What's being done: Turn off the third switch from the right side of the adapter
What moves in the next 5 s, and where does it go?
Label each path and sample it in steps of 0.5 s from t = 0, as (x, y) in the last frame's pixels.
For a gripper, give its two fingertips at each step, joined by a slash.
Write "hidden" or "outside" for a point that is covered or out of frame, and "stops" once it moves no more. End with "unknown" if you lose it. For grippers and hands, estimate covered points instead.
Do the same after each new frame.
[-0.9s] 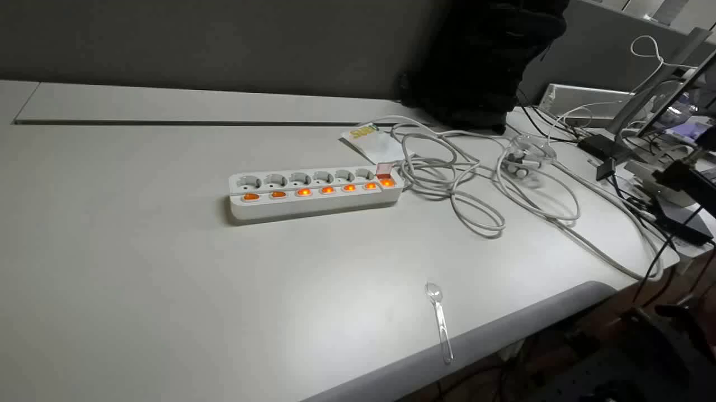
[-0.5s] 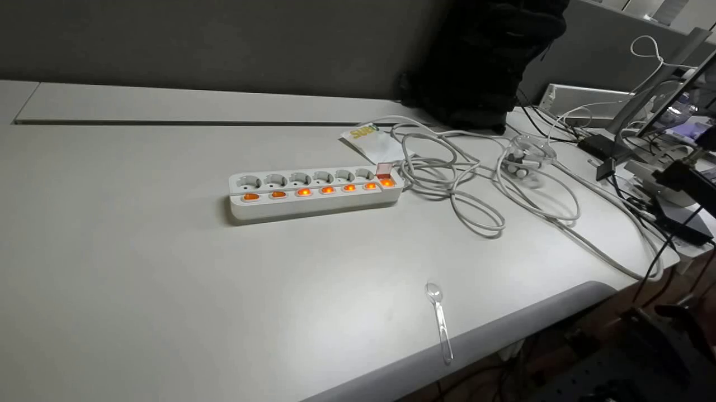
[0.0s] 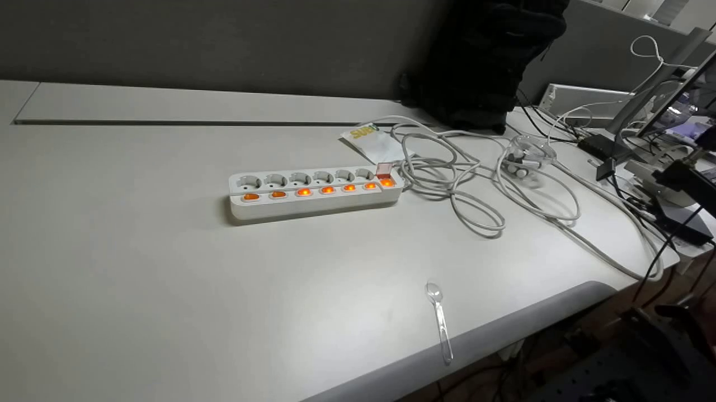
black robot gripper: outside outside (377, 28)/(436, 50) (388, 87)/(396, 100) (387, 116)/(394, 120) (389, 136)/(394, 136) (389, 146)/(395, 146) (389, 163)/(395, 163) (374, 181)/(379, 181) (360, 187)/(366, 187) (356, 189)/(361, 189)

